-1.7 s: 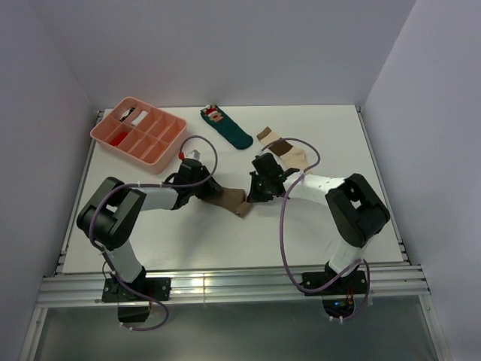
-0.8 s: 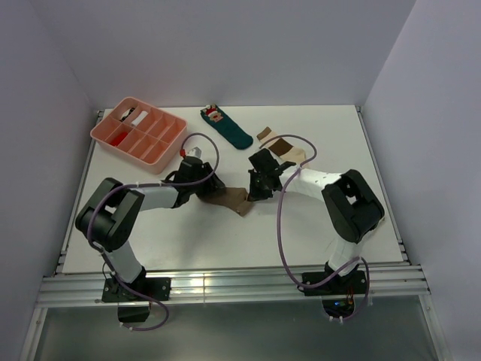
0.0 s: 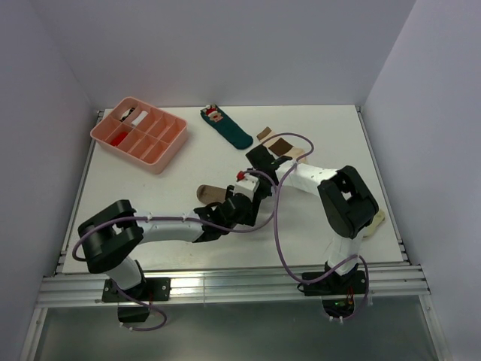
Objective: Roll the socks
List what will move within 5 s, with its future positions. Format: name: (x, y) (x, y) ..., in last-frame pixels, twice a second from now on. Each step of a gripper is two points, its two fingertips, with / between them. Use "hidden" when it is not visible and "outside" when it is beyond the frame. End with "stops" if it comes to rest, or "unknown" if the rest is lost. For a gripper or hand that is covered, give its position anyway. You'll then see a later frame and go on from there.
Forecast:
brown sock: (224, 199) (223, 199) (223, 199) (218, 199) (214, 200) (212, 201) (210, 202) (213, 201) (219, 201) (225, 204) (227, 205)
robot's left gripper: (242, 203)/(257, 209) (241, 205)/(254, 210) (246, 210)/(246, 210) (237, 210)/(237, 210) (225, 209)/(225, 209) (222, 209)/(222, 209) (223, 208)/(223, 208) (220, 208)/(223, 205) (217, 198)/(230, 196) (232, 209)/(247, 212) (239, 207)/(252, 211)
robot's right gripper: (251, 200)/(251, 200) (251, 200)/(251, 200) (250, 200)/(250, 200) (244, 196)/(256, 200) (241, 188)/(254, 193) (231, 200)/(242, 205) (223, 199)/(231, 203) (228, 200)/(228, 200) (239, 198)/(239, 198) (247, 200)/(247, 200) (248, 201)/(248, 201)

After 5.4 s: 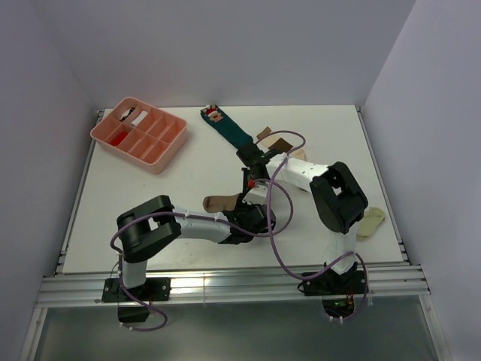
brown sock: (227, 205) (222, 206) (212, 209) (204, 213) (197, 219) (197, 219) (198, 220) (209, 215) (216, 208) (220, 207) (220, 207)
robot's left gripper: (241, 207)/(249, 209) (240, 210)/(240, 210) (224, 212)/(224, 212) (212, 216)/(212, 216) (206, 223)/(206, 223) (206, 223)/(206, 223) (201, 226)/(206, 220) (194, 218)/(196, 215) (195, 200)/(195, 200) (202, 200)/(202, 199) (212, 189)/(222, 186)
robot's right gripper: (247, 202)/(247, 202) (241, 202)/(245, 203) (235, 181)/(248, 187) (226, 190)/(238, 193) (215, 210)/(226, 212) (205, 214)/(213, 215) (211, 215)/(211, 215) (224, 208)/(224, 208) (232, 205)/(232, 205) (235, 205)/(235, 205) (234, 202)/(235, 202)

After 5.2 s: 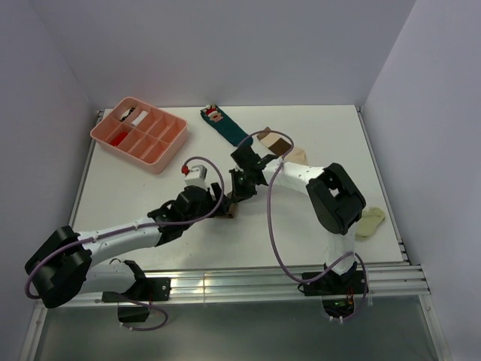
brown sock: (220, 207) (219, 205) (219, 206) (215, 207) (209, 209) (202, 212) (198, 215) (197, 216) (207, 210) (216, 204) (223, 199)
robot's left gripper: (214, 202)/(230, 200) (222, 209)/(238, 213) (230, 207)/(243, 211) (233, 210)/(233, 210) (219, 211)/(219, 211) (203, 214)/(203, 214) (201, 216)/(201, 216) (200, 217)/(200, 217) (199, 216)/(204, 209) (206, 206)/(209, 202) (210, 200)/(213, 197)
robot's right gripper: (235, 201)/(236, 201) (234, 204)/(235, 203) (235, 205)/(236, 205) (233, 205)/(234, 205) (224, 185)/(237, 190) (220, 190)/(231, 193) (208, 211)/(217, 214) (203, 214)/(204, 215) (214, 207)/(214, 207) (228, 204)/(228, 204) (233, 197)/(233, 197)

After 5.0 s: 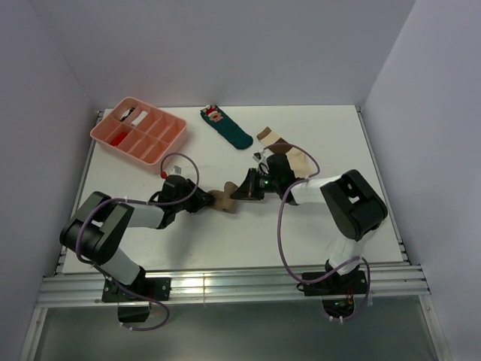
robot's left gripper: (209, 200)/(212, 197) (210, 198)/(214, 195) (204, 198)/(215, 191) (219, 204)/(235, 205) (232, 202)/(246, 204) (237, 204)/(237, 204) (230, 205)/(230, 205) (221, 205)/(221, 205) (220, 205)/(220, 205) (217, 206)/(220, 203) (205, 202)/(218, 198)
robot's right gripper: (233, 197)/(233, 197) (235, 200)/(235, 200) (238, 196)/(238, 196) (238, 197)/(238, 197) (239, 198)/(239, 198) (238, 199)/(238, 199) (228, 185)/(241, 190) (233, 192)/(244, 198) (224, 200)/(232, 205) (225, 202)/(225, 202) (229, 193)/(229, 193)

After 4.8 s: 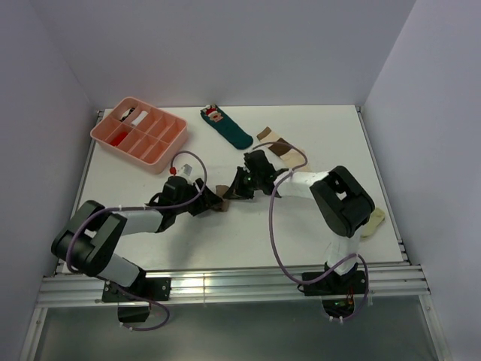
brown sock: (220, 199) (226, 194) hidden hidden hidden hidden (231, 201) (231, 201) (231, 201) (231, 202) hidden
robot's left gripper: (211, 205)/(221, 200) (212, 197)/(227, 197) (224, 196)/(239, 198) (229, 196)/(239, 197) (230, 198)/(237, 198) (229, 200)/(234, 200) (228, 201)/(232, 200) (228, 201)/(232, 201) (218, 205)/(233, 205) (223, 202)/(237, 202) (228, 203)/(235, 203)
robot's right gripper: (226, 197)/(226, 197) (231, 195)/(231, 195) (234, 198)/(234, 198) (236, 196)/(236, 196) (233, 194)/(237, 195) (234, 178)/(247, 186) (227, 192)/(238, 200) (230, 196)/(232, 197) stops

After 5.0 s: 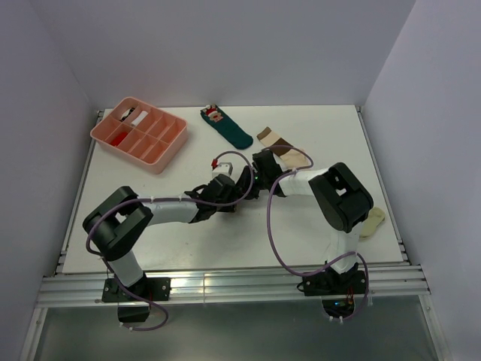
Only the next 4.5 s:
brown sock: hidden hidden hidden hidden (142, 136) (146, 142) (147, 146) stops
robot's left gripper: (228, 203)/(235, 203) (223, 204)/(230, 204) (198, 178)/(206, 178) (150, 136)/(158, 136) (136, 143)/(143, 144) (141, 146)/(147, 147) (143, 151)/(149, 152) (140, 152)/(149, 153) (138, 149)/(150, 151) (138, 133)/(150, 135)
robot's right gripper: (229, 195)/(232, 197) (227, 186)/(239, 193) (269, 147)/(282, 156) (279, 149)/(294, 155) (280, 151)/(294, 156) (281, 153)/(295, 157) (281, 154)/(294, 159) stops

